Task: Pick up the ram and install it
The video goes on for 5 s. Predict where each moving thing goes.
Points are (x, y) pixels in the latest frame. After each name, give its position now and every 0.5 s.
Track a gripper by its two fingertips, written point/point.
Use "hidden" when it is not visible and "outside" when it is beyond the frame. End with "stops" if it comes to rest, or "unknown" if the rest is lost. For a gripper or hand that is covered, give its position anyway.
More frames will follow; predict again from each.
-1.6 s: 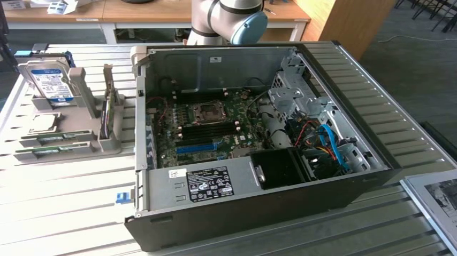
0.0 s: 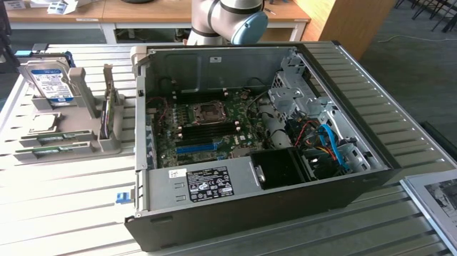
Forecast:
black two-finger gripper: (9, 72)/(11, 68) (10, 74)/(13, 70) (12, 76)/(14, 72) (13, 79)/(15, 74) (14, 81)/(16, 76) (17, 85)/(19, 80) (20, 88)/(22, 83) (22, 92)/(24, 87) (25, 96)/(27, 91) (27, 100)/(30, 95) (30, 103)/(32, 98)

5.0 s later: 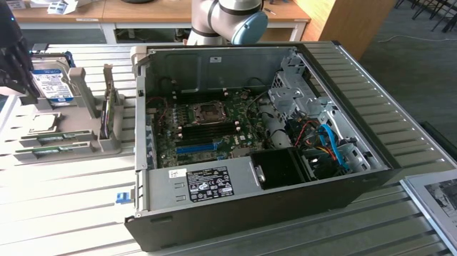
black two-finger gripper: (30, 103)/(32, 98) (33, 106)/(35, 101) (35, 109)/(37, 104) (37, 112)/(39, 107) (39, 116)/(41, 111) (41, 119)/(43, 114) (43, 122)/(46, 117) (45, 124)/(47, 119) (46, 126)/(48, 121) stops

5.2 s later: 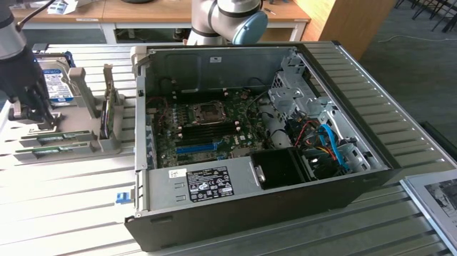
black two-finger gripper: (46, 129)/(49, 124) (45, 131)/(48, 126) (44, 133)/(47, 128) (44, 136)/(46, 131) (43, 138)/(45, 133) (43, 138)/(46, 134) (44, 140)/(46, 135) (46, 142)/(48, 138) stops

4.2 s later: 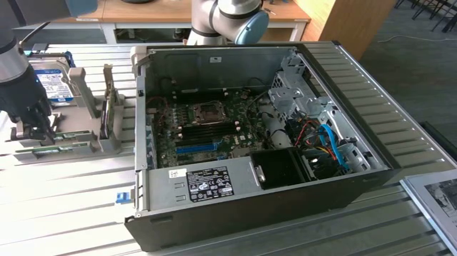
black two-finger gripper: (48, 144)/(50, 139) (48, 145)/(50, 140) (48, 145)/(50, 140) (48, 146)/(50, 141) (49, 148)/(51, 143) (51, 149)/(53, 144) (52, 149)/(54, 144) (54, 149)/(56, 144) (57, 149)/(59, 144) stops

